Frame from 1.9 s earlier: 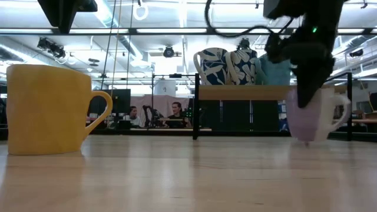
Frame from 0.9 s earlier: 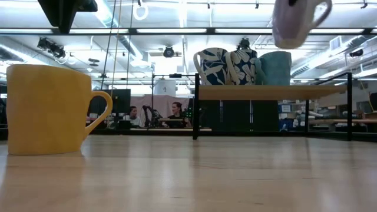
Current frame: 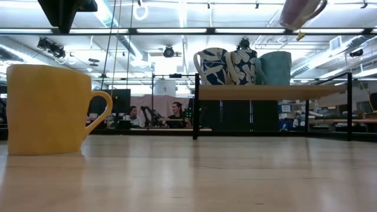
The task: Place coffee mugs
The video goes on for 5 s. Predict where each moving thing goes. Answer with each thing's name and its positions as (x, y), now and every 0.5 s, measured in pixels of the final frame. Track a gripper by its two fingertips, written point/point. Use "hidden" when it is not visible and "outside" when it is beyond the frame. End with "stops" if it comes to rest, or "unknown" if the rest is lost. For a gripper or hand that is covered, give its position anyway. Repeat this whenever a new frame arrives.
purple and white mug: (301, 9) (302, 14) (302, 34) (299, 54) (295, 67) (294, 72) (295, 73) (297, 74) (299, 76) stops
robot's right gripper: outside (298, 9)/(298, 10) (298, 31)/(298, 31) (295, 51)/(295, 51) (289, 64)/(289, 64) (290, 70)/(290, 70) (291, 70)/(291, 71) (291, 71)/(291, 71) (294, 76)/(295, 77) stops

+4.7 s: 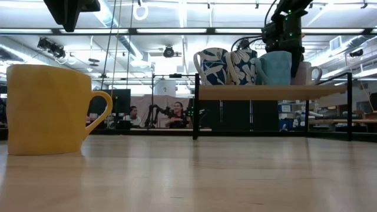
yellow mug: (52, 110) (52, 110) (52, 110) (52, 110) (52, 110) (52, 110) (52, 110) (52, 110) (70, 107) (87, 104) (96, 106)
robot's left gripper: (73, 29)/(67, 23) (73, 29)/(67, 23) (73, 29)/(67, 23) (74, 29)/(68, 22) (88, 22)/(83, 14) (46, 30)/(47, 25) (11, 45)/(19, 42) (13, 70)/(24, 69) (28, 95)/(32, 94) (104, 90)/(104, 90) (128, 87)/(127, 87)
robot's right gripper: (293, 76)/(294, 78) (293, 76)/(294, 78) (296, 67)/(296, 68) (286, 41)/(288, 43) (282, 8)/(282, 14) (268, 1)/(266, 10) outside/(248, 7) (245, 3)/(241, 12) (242, 11)/(237, 20) (238, 13)/(234, 22) (236, 10)/(231, 19)

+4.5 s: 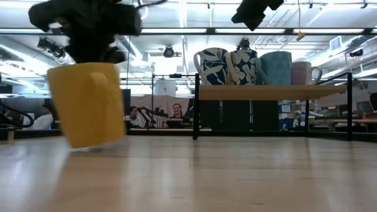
yellow mug: (87, 104) (96, 106) (104, 107) (112, 107) (129, 111) (141, 114) (141, 114) (141, 114) (141, 114) (141, 114) (147, 115)
robot's left gripper: (104, 90)/(104, 90) (128, 87)/(127, 87) (133, 84)/(131, 84) (138, 82)/(133, 83) (156, 70)/(144, 74) (173, 56)/(164, 61) (145, 10)/(138, 9) (96, 25)/(89, 21) (89, 30)/(81, 25) stops
robot's right gripper: (238, 13)/(234, 22) (236, 10)/(231, 19) (233, 7)/(229, 16) (234, 7)/(229, 16) (234, 7)/(229, 16) outside outside outside (150, 45)/(147, 50) (155, 75)/(152, 77) (159, 97)/(156, 96)

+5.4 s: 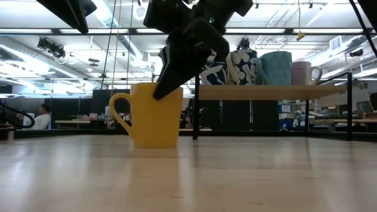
yellow mug: (152, 115) (184, 102) (254, 34) (296, 40) (320, 43) (319, 45) (318, 52) (317, 58) (315, 62) (313, 65) (313, 66)
robot's right gripper: (158, 96)/(157, 96) (191, 84)/(189, 85) (266, 11)/(264, 14) (317, 25)/(314, 26) (342, 28)/(339, 29) (332, 30)/(330, 30) (331, 33)/(328, 33) (331, 51)/(328, 51) (329, 52)/(326, 52) (325, 57)/(323, 56) (326, 57)/(323, 56)

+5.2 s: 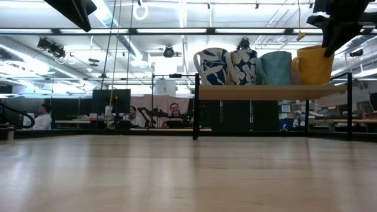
robot's right gripper: (326, 57)/(323, 56) (326, 57)/(322, 56) (326, 57)/(321, 56) (316, 54)/(311, 53) (314, 54)/(313, 53) (312, 53)/(314, 54) (313, 55)/(312, 55) (313, 50)/(312, 50) (317, 54)/(316, 54) (316, 57)/(315, 57) (317, 58)/(314, 57)

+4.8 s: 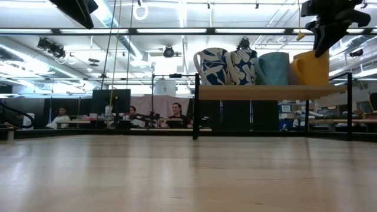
robot's left gripper: (94, 25)/(88, 19) (94, 25)/(88, 19) (94, 25)/(88, 19) (94, 25)/(88, 19) (95, 24)/(89, 17) (96, 23)/(90, 17) outside outside outside outside (83, 1)/outside
robot's right gripper: (316, 57)/(314, 57) (318, 58)/(313, 57) (318, 58)/(314, 57) (314, 56)/(310, 55) (295, 18)/(294, 21) (282, 1)/(283, 7) outside outside outside/(268, 9) (270, 11)/(265, 20) (269, 15)/(264, 24)

